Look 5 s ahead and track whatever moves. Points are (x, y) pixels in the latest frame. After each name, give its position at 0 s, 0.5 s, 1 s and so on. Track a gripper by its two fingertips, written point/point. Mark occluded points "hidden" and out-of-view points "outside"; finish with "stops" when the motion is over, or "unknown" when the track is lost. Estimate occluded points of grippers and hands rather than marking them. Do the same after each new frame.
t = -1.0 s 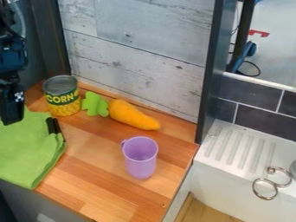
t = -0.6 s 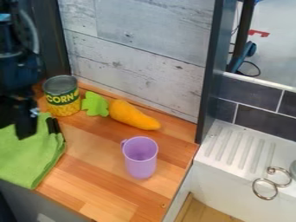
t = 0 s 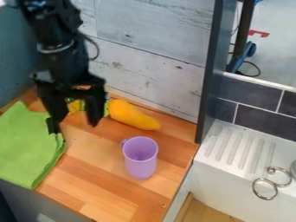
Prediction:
orange plush carrot: (121, 112) (121, 112) (121, 112) (121, 112) (121, 112) (122, 110) (121, 101) (115, 95) (80, 118) (81, 168) (90, 197)
black robot gripper: (55, 126)/(94, 126) (91, 113)/(125, 102) (116, 114)/(146, 97) (127, 124)/(153, 108) (131, 129)/(152, 112) (136, 131)/(150, 117) (137, 119)/(147, 107) (133, 111)/(143, 99) (96, 138)/(111, 124) (90, 198)/(111, 182) (94, 220)/(117, 212)

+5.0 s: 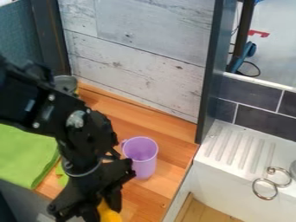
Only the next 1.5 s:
black robot gripper: (94, 220)/(117, 212) (92, 220)/(119, 204) (85, 216)/(118, 192) (75, 203)/(115, 177)

